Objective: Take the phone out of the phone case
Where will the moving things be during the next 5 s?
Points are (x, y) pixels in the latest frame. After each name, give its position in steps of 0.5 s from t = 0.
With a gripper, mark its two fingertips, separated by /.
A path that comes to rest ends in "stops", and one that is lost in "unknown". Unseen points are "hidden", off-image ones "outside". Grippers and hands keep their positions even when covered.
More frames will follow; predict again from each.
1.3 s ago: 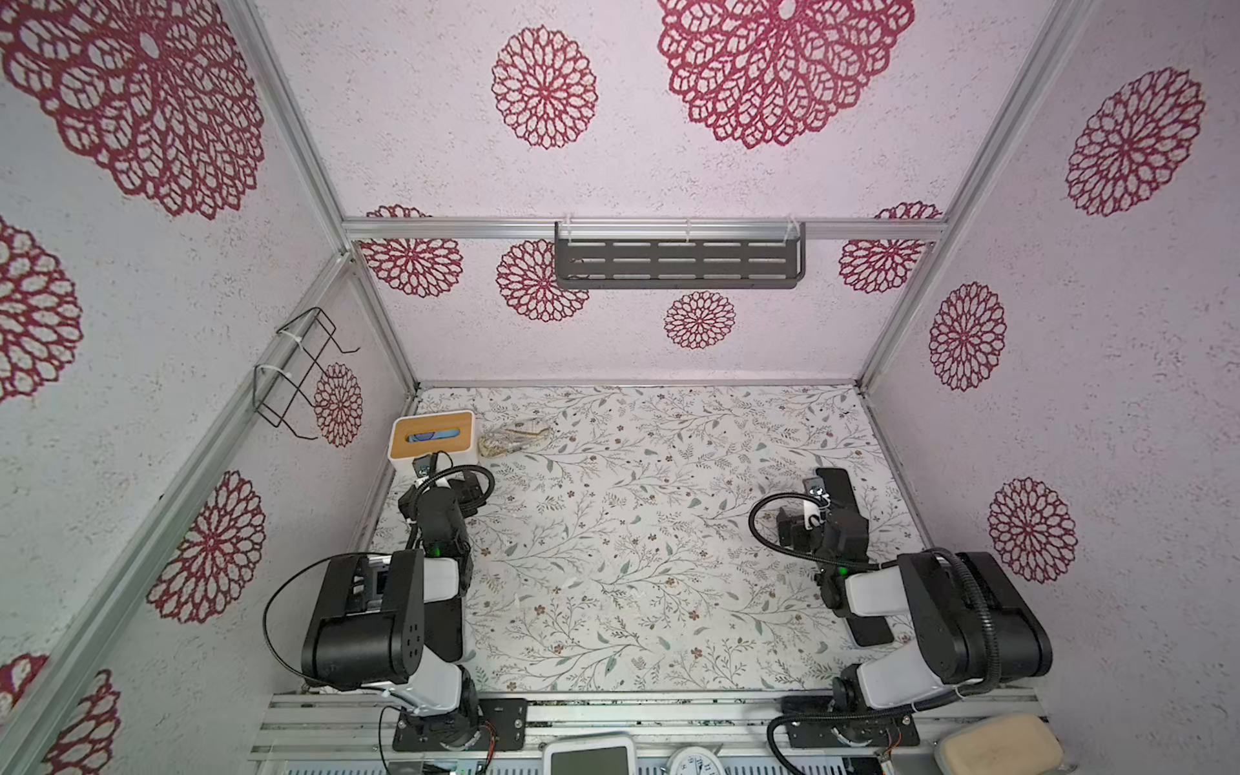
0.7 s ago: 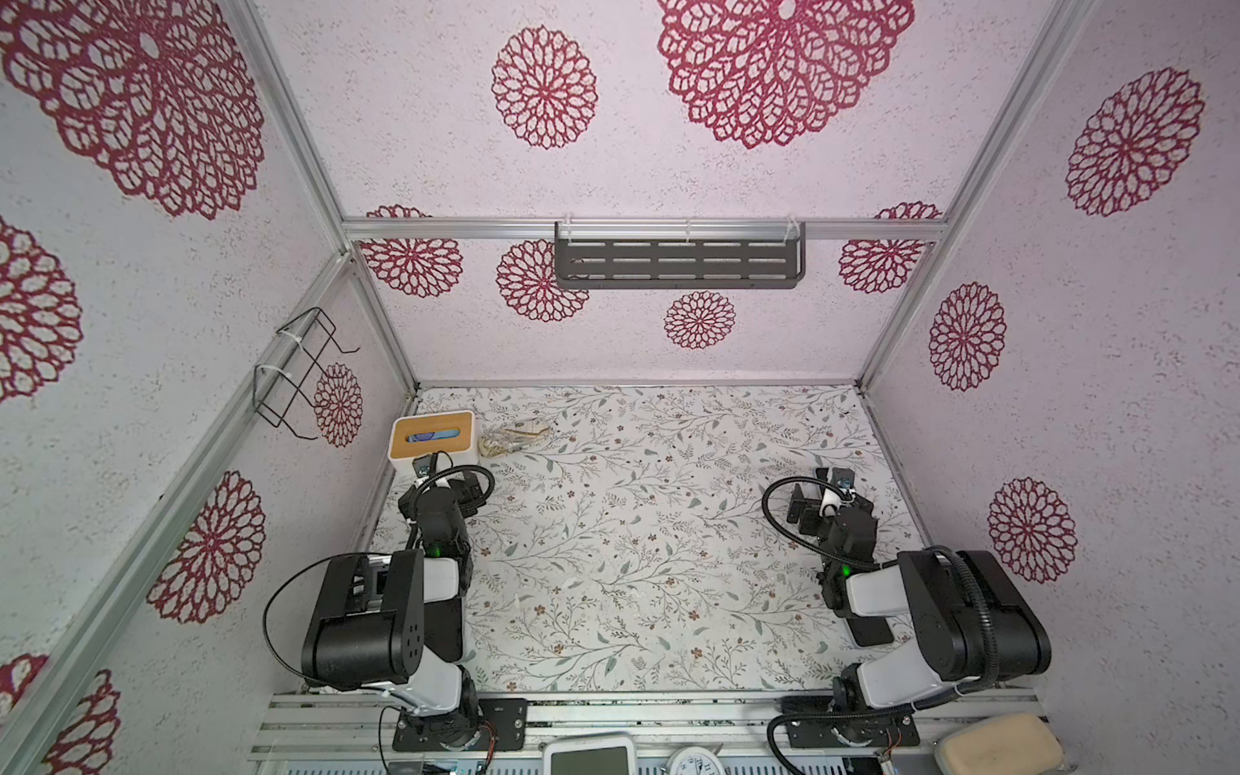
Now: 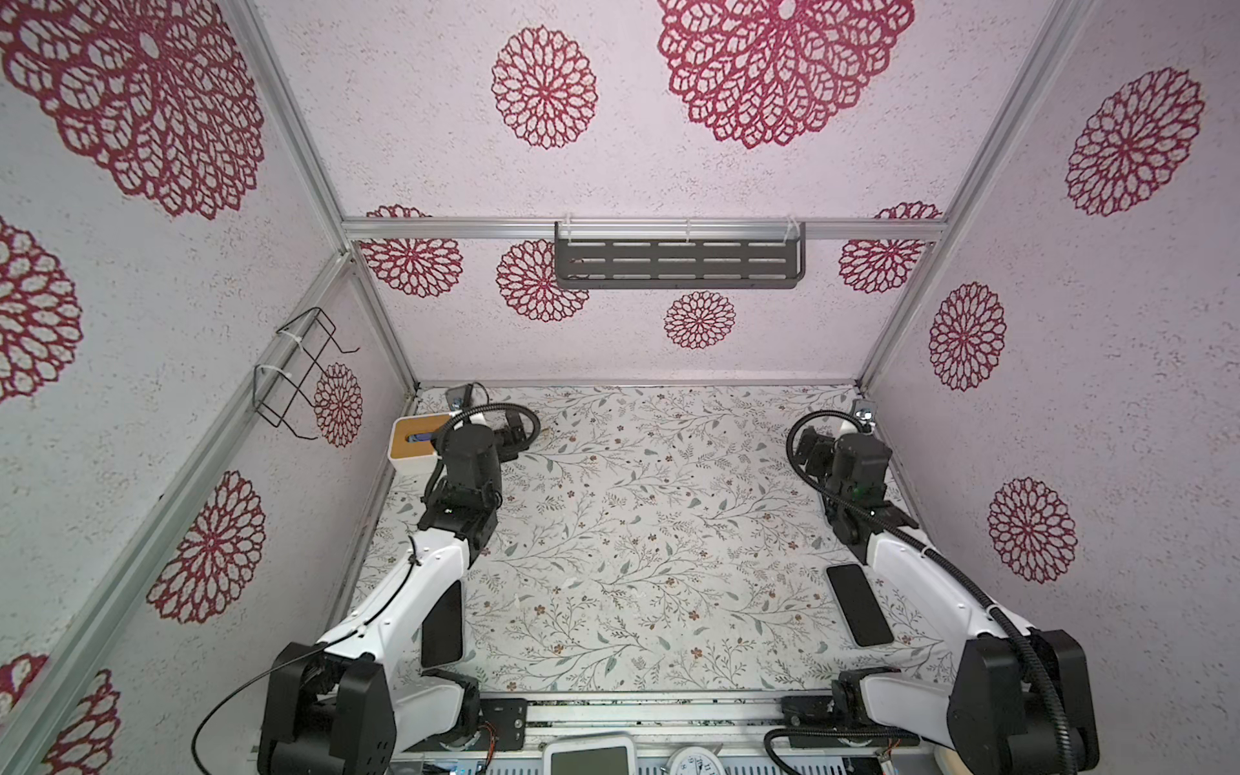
black smartphone: hidden hidden hidden (838, 492) (835, 492) (832, 492) (803, 495) (756, 499) (715, 497) (696, 497) (693, 496)
light blue phone case: hidden hidden hidden (838, 492) (835, 492) (832, 492) (803, 495) (756, 499) (715, 497) (696, 497) (693, 496)
robot's left gripper: (455, 422)/(507, 409) (542, 462)/(591, 452) (542, 474)/(590, 462) (541, 478)/(589, 467) (542, 481)/(590, 471) (552, 481)/(598, 470) (583, 475)/(624, 460) (616, 482)/(650, 460) (650, 493)/(679, 469) (670, 489)/(687, 471) (683, 487)/(689, 481)
robot's right gripper: (812, 431)/(865, 443) (837, 500)/(888, 517) (828, 500)/(874, 517) (817, 501)/(860, 518) (812, 500)/(854, 511) (814, 500)/(848, 508) (795, 502)/(829, 507) (740, 516)/(772, 514) (703, 512)/(731, 505) (688, 522)/(714, 512) (687, 520)/(712, 510)

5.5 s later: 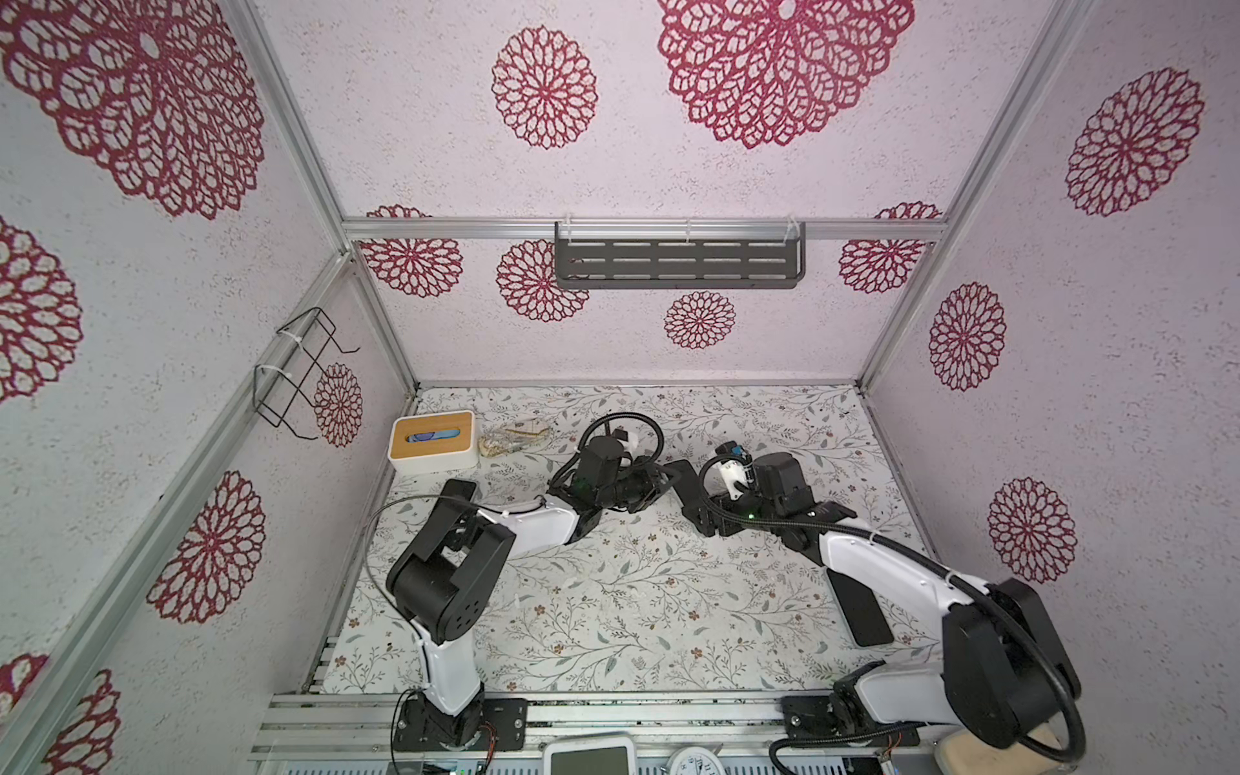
black smartphone: (690, 494) (635, 405) (636, 395) (644, 397) (647, 399) (652, 401) (660, 411) (663, 416) (661, 412) stops
light blue phone case: (690, 494) (635, 405) (636, 396) (644, 399) (647, 401) (652, 403) (660, 413) (663, 418) (661, 414) stops
robot's left gripper: (673, 476)/(676, 473) (599, 385)/(599, 382) (614, 392)/(614, 390) (618, 392)/(617, 390) (621, 393)/(621, 391) (625, 395)/(624, 393) (642, 401)/(642, 397) (637, 400)/(638, 396) stops
robot's right gripper: (685, 510)/(713, 500) (695, 473)/(712, 470) (671, 450)/(678, 445) (670, 444)/(674, 440) (669, 441)/(671, 439) (669, 441)/(670, 440) (682, 457)/(685, 455) (678, 490)/(696, 469) (687, 466)/(691, 455) (685, 455)/(685, 448) (684, 451)/(684, 447)

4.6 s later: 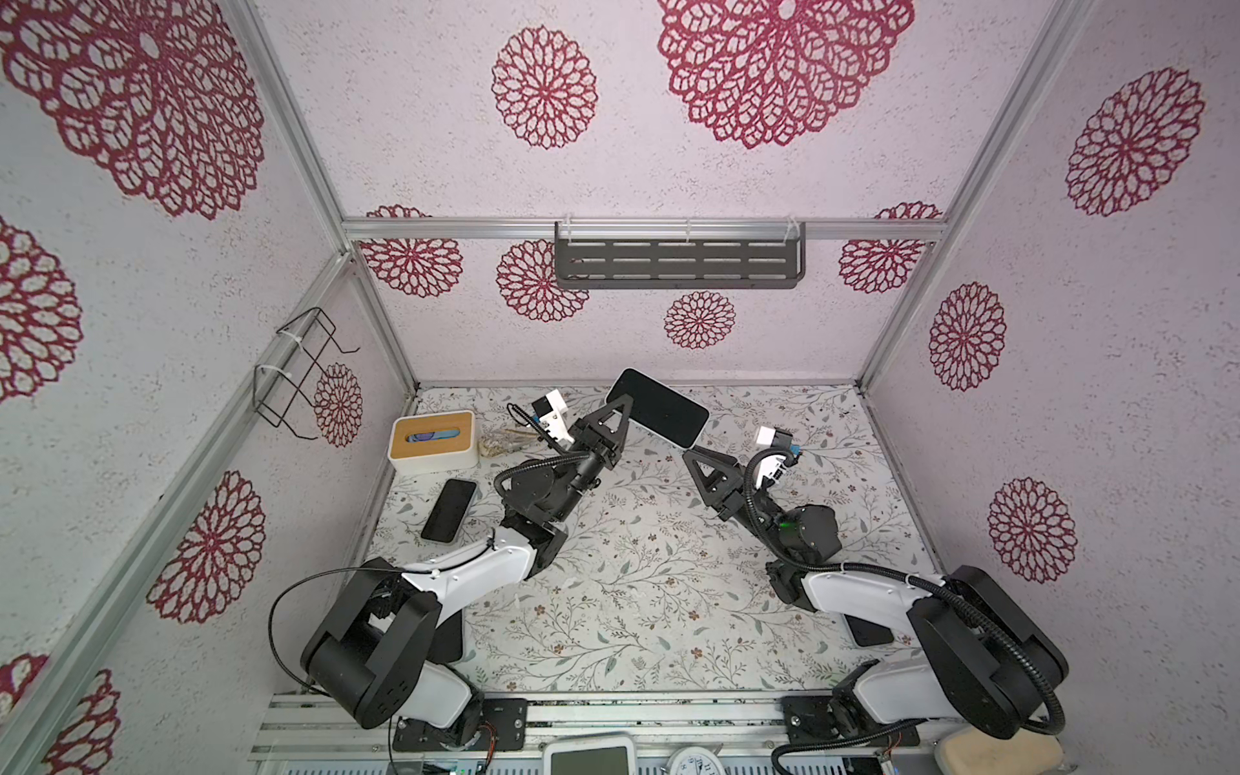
black smartphone: (659, 407) (659, 405) (660, 403) (665, 403) (679, 408) (674, 392) (672, 397) (674, 399) (676, 401) (679, 400) (685, 412)
light blue phone case: (659, 409) (659, 407) (660, 405) (665, 405) (679, 410) (674, 394) (672, 399) (674, 401) (676, 403) (679, 402) (685, 414)
robot's left gripper: (630, 401)/(630, 398) (631, 401)/(630, 399) (631, 400)/(630, 398) (633, 393)/(633, 390) (650, 399)/(650, 396) (646, 393)/(645, 391) (641, 394)/(641, 393) (644, 396)/(644, 395) (646, 397)/(645, 396) (648, 394)/(648, 392) (658, 403)/(658, 399)
robot's right gripper: (685, 454)/(685, 447) (684, 450)/(684, 448) (684, 447)/(684, 445) (686, 445)/(687, 442) (690, 453)/(696, 445) (701, 467)/(709, 450) (711, 450)/(716, 436) (709, 443)/(710, 434) (708, 439)/(709, 435) (708, 442)/(709, 440) (711, 460)/(713, 457)

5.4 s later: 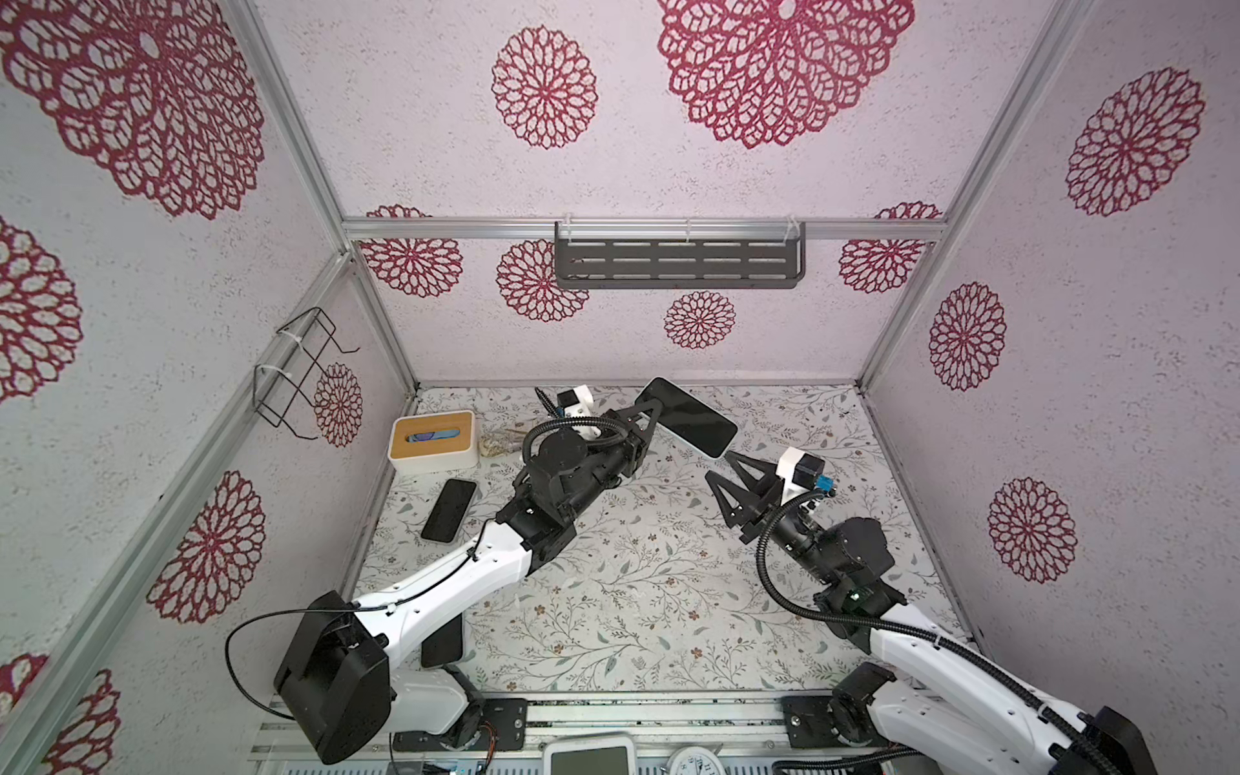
black smartphone: (686, 417) (682, 417) (685, 412) (688, 409) (687, 406) (684, 404) (685, 403) (688, 402) (695, 406) (710, 416) (725, 427)
light blue phone case: (686, 418) (682, 418) (685, 413) (688, 411) (687, 408) (684, 406) (685, 405) (688, 404) (695, 408) (710, 418) (725, 429)
robot's left gripper: (656, 406)/(657, 402) (653, 408)/(654, 405) (655, 402)/(655, 399) (657, 401)/(657, 398) (657, 401)/(657, 398) (654, 398)/(654, 395) (658, 401)/(659, 398) (658, 398)/(658, 396) (664, 394)/(665, 391) (672, 391)/(672, 387) (694, 404)/(695, 400)
robot's right gripper: (707, 474)/(726, 454) (710, 466)/(724, 449) (709, 461)/(720, 447) (708, 457)/(717, 445) (713, 450)/(722, 439) stops

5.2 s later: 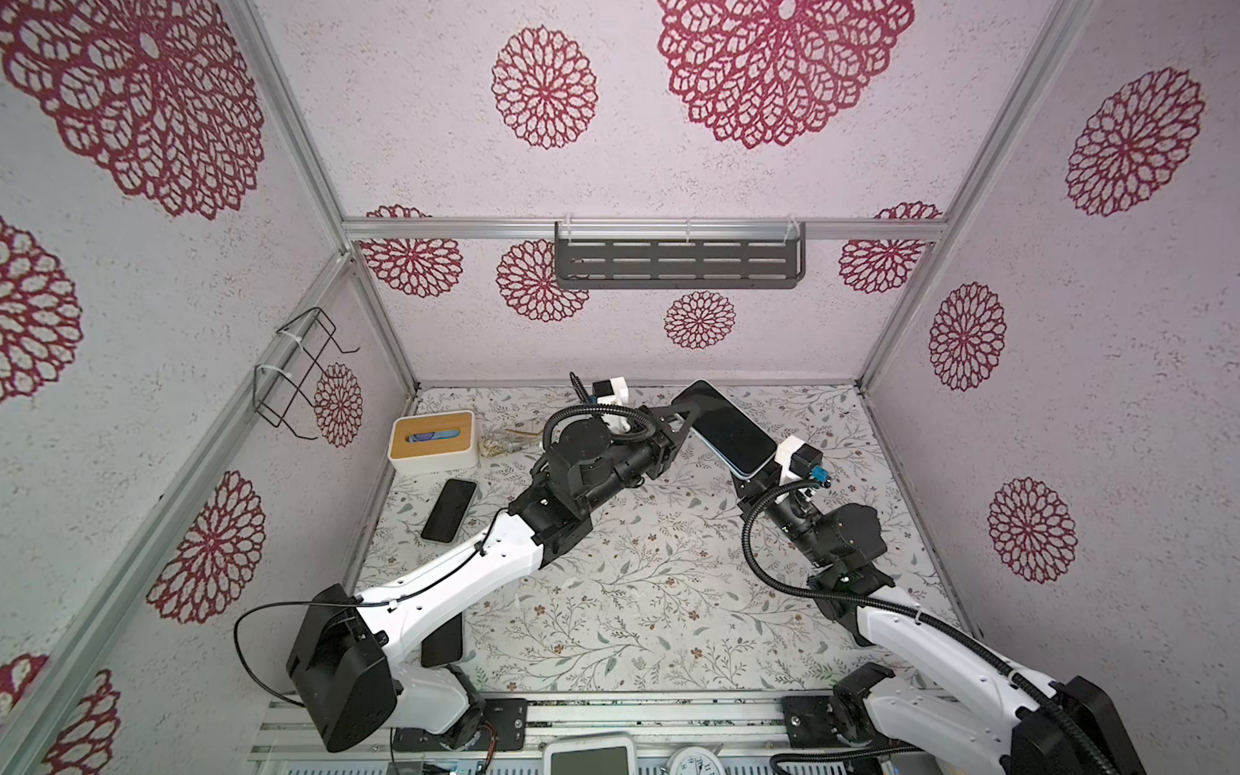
black smartphone: (725, 428) (626, 397) (622, 440) (628, 446) (632, 448) (634, 447) (639, 442) (645, 439) (648, 446) (635, 430) (641, 425)
light blue phone case: (725, 430) (626, 399) (622, 440) (628, 446) (632, 448) (634, 447) (639, 442) (645, 439) (648, 447) (635, 432) (641, 427)
robot's left gripper: (693, 409)/(694, 405) (604, 374)/(606, 371) (613, 408)/(615, 409) (623, 415)/(625, 417) (627, 416)/(629, 418) (628, 414)/(630, 416) (632, 410)/(633, 412) (659, 401)/(661, 400) (664, 405)/(665, 402) (634, 390)/(635, 388) (639, 386)/(639, 383)
robot's right gripper: (722, 447)/(730, 440) (707, 473)/(734, 443) (675, 495)/(679, 461) (657, 509)/(657, 482) (650, 506)/(650, 486) (647, 501)/(647, 493) (648, 500)/(648, 495) (650, 498)/(650, 493) (654, 497)/(656, 490) (667, 488)/(679, 465) (647, 496)/(655, 477)

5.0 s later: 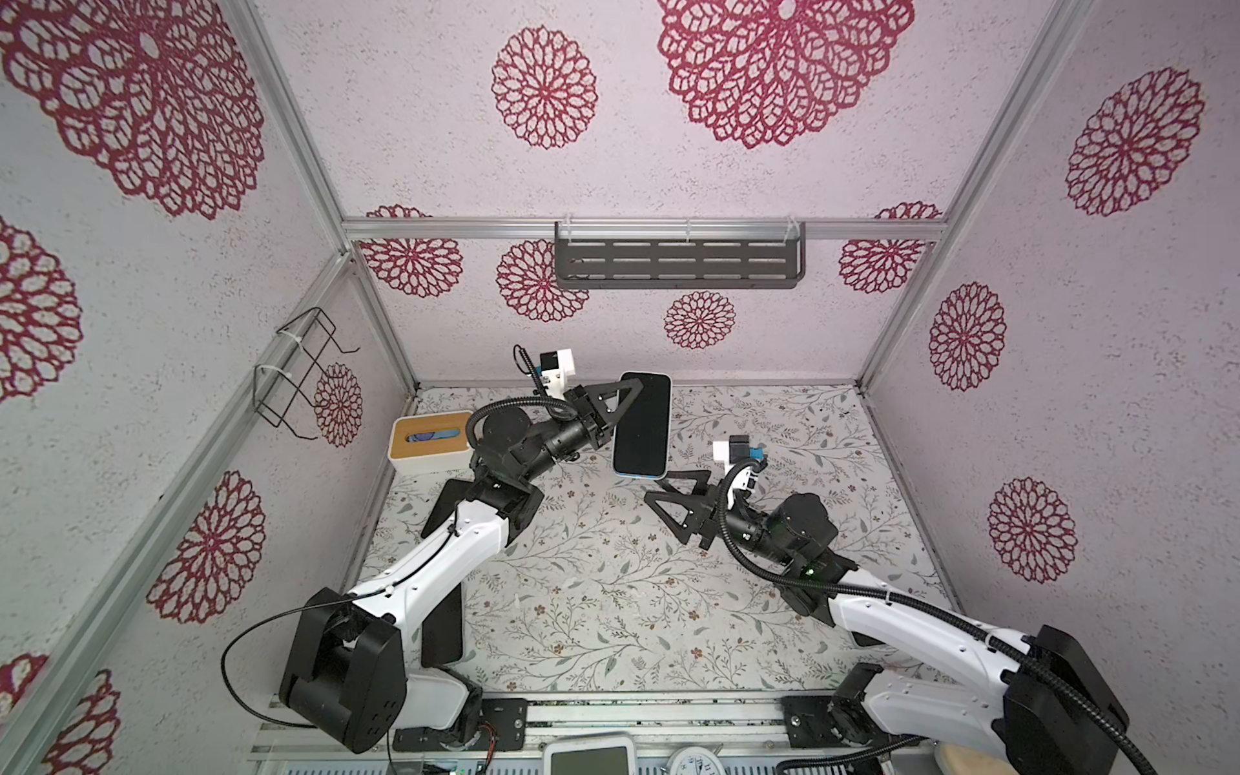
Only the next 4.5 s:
black smartphone: (641, 424) (645, 428) (645, 426) (653, 441) (661, 458) (673, 475) stops
light blue phone case: (641, 426) (645, 430) (645, 428) (653, 443) (662, 462) (675, 481) (680, 491) stops
robot's left gripper: (639, 386)/(639, 383) (643, 391)/(643, 388) (643, 387)/(643, 384) (647, 402)/(647, 399) (632, 441)/(651, 421) (645, 461)/(687, 474) (659, 491)/(690, 532) (659, 489)/(679, 523) (664, 483)/(684, 515) (671, 482)/(683, 504)
robot's right gripper: (646, 495)/(655, 476) (646, 487)/(654, 469) (648, 477)/(654, 464) (658, 462)/(659, 461) (670, 480)/(671, 480) (680, 491)/(681, 492) stops

